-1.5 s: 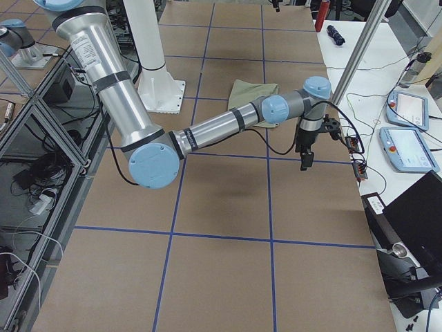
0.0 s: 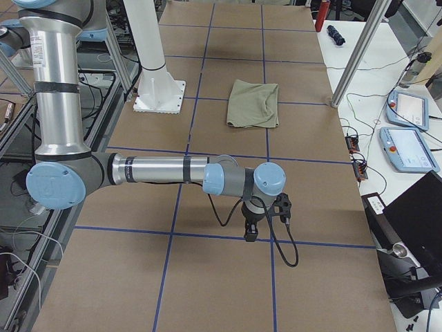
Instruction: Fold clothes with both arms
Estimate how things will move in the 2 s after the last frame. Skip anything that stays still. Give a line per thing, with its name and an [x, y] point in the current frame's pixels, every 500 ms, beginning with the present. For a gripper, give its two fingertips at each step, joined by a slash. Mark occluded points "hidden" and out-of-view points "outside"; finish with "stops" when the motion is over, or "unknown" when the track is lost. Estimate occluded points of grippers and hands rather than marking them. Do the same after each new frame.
robot's right gripper: [246, 212]/[247, 236] [245, 217]/[244, 243] [240, 214]/[237, 239] stops

